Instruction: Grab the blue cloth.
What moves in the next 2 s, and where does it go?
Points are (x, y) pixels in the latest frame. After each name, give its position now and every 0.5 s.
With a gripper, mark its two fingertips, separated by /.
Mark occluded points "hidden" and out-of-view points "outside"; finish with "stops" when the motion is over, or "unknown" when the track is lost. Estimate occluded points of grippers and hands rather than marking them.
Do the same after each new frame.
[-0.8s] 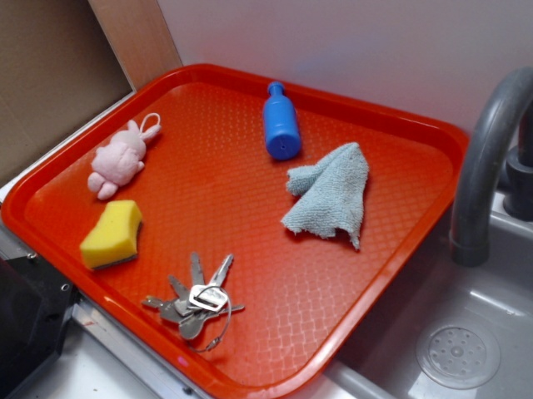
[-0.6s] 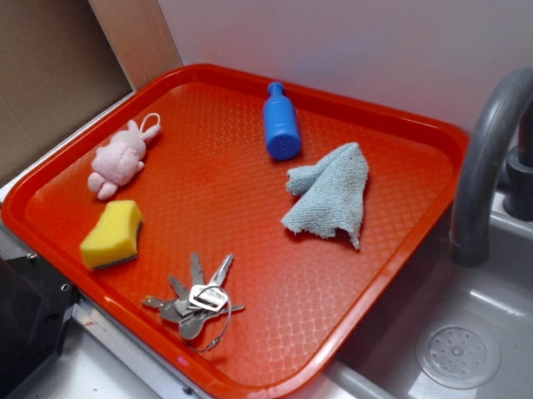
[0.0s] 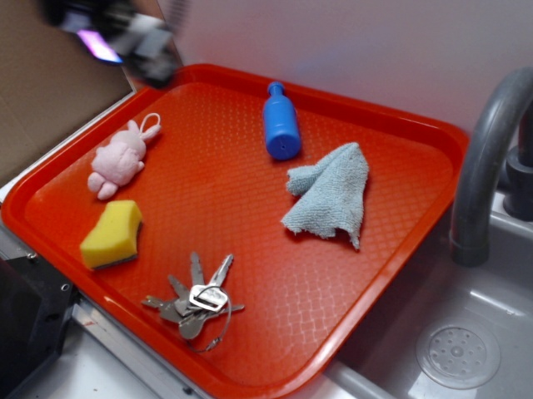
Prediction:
light blue cloth: (330, 195) (329, 195) (327, 198) (298, 188) (250, 169)
black robot gripper: (107, 62)/(162, 85) (278, 142)/(332, 181) (294, 167)/(344, 206) (276, 170)/(314, 200) (237, 158)/(257, 173)

